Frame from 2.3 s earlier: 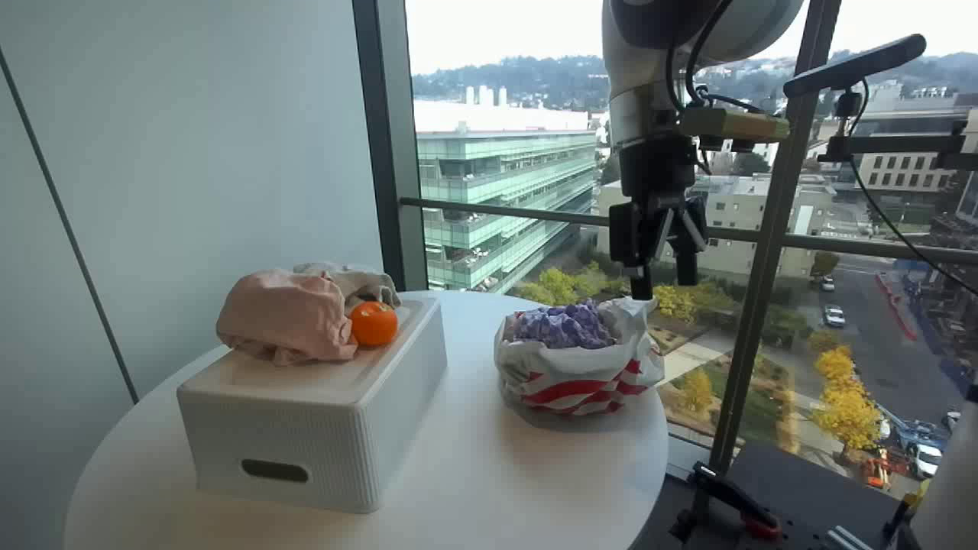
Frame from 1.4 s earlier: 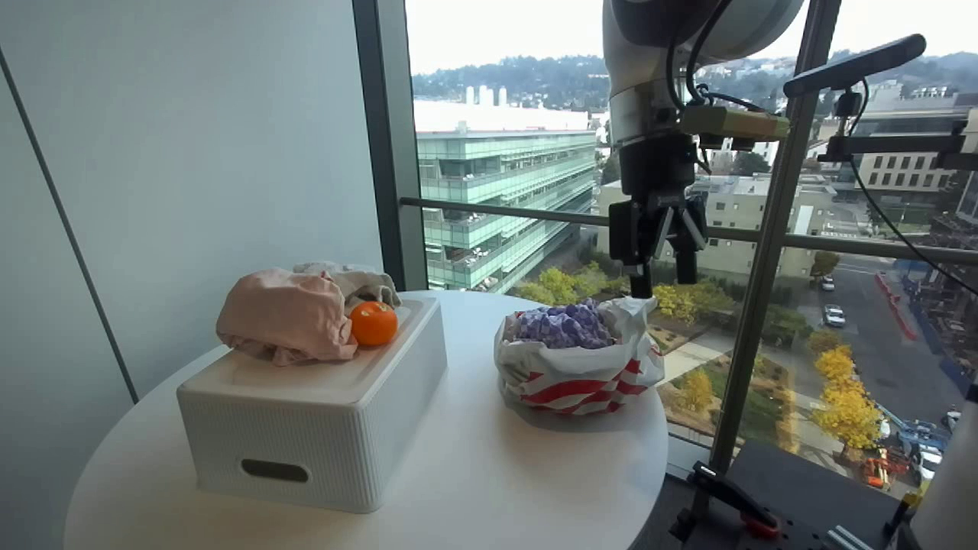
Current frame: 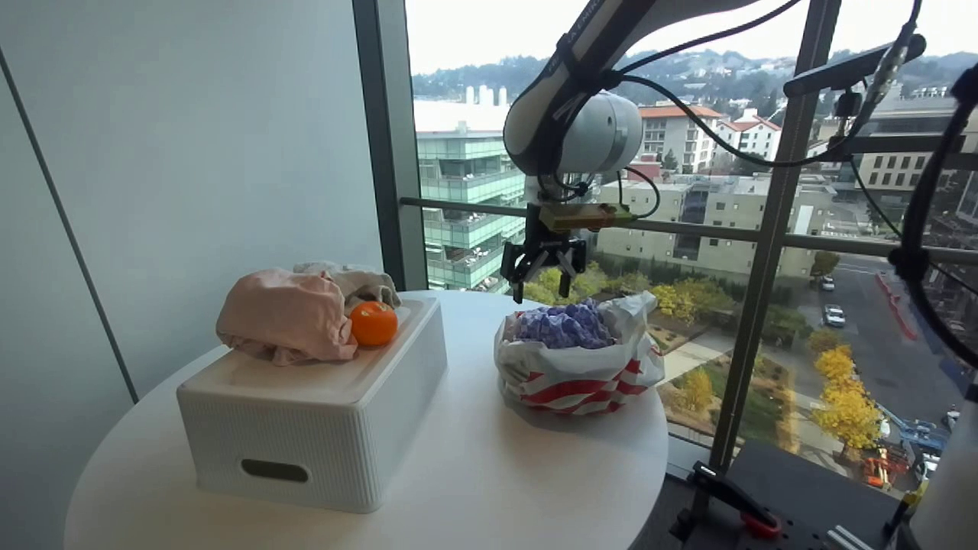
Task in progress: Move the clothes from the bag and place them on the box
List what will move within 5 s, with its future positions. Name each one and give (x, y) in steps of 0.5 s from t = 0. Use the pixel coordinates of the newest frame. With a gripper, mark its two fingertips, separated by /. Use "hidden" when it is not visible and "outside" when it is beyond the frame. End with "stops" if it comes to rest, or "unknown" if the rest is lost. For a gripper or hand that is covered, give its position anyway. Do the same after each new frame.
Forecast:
purple checkered cloth: (565, 332) (565, 333) (565, 334) (566, 334) (556, 309) (518, 257) (424, 185) (354, 197) (297, 240) (297, 287) (305, 304)
gripper: (564, 295)/(521, 302) (582, 317)/(539, 326) (582, 339)/(554, 344) (570, 346)/(567, 346) (551, 288)/(548, 288) (506, 172)/(503, 173) (415, 38)/(410, 38) outside (223, 32)/(219, 34) (290, 188)/(287, 190) (331, 196)/(307, 216)

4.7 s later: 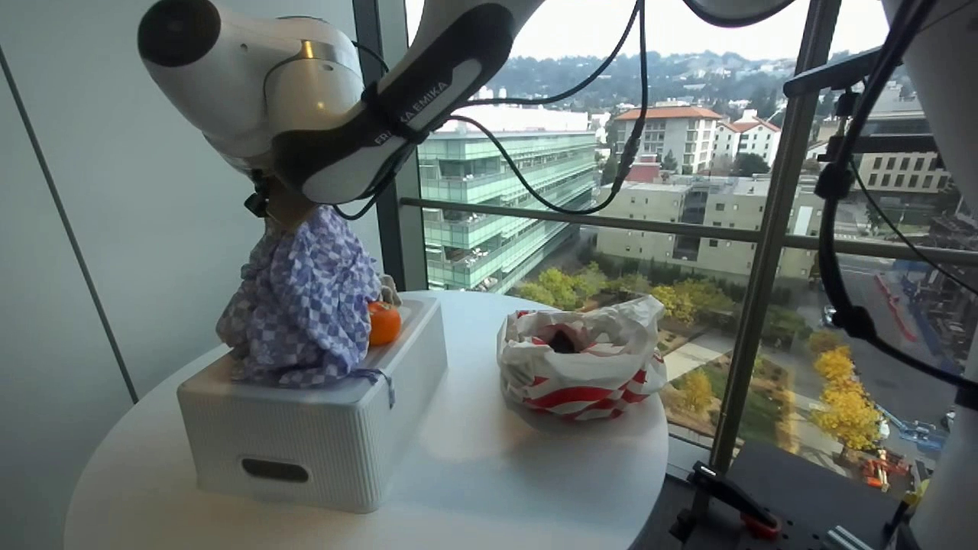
dark navy garment: (570, 359) (570, 359) (570, 359) (570, 359) (570, 359) hidden hidden hidden hidden (569, 332) (571, 284)
white and red plastic bag: (581, 364) (581, 364) (581, 364) (581, 364) (581, 364) (579, 365) (577, 366) (575, 363) (572, 358) (571, 351) (569, 340)
gripper: (307, 199)/(298, 206) (353, 184)/(319, 208) (478, 169)/(434, 187) (561, 240)/(516, 249) (584, 321)/(535, 321) (611, 372)/(562, 368) (597, 393)/(551, 385) (581, 387)/(560, 383) (568, 367)/(560, 366) (567, 335)/(559, 334) (575, 262)/(568, 261)

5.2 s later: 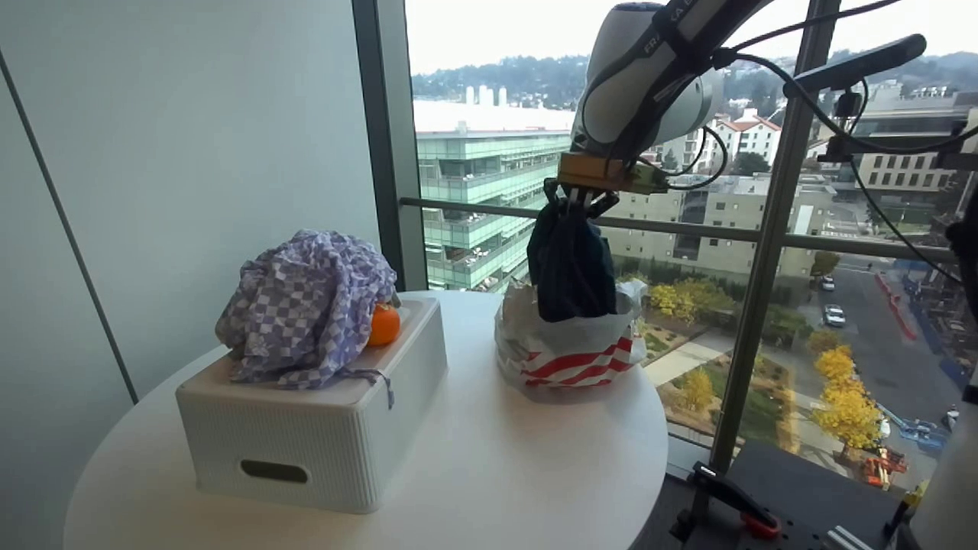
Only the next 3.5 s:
dark navy garment: (572, 264) (522, 201) (460, 131) (369, 168) (331, 238) (328, 261) stops
gripper: (573, 232)/(566, 231) (538, 153)/(530, 151) (454, 64)/(444, 63) (353, 88)/(343, 90) (297, 186)/(289, 190) (318, 210)/(303, 219) (338, 203)/(294, 222) (372, 158)/(318, 166)

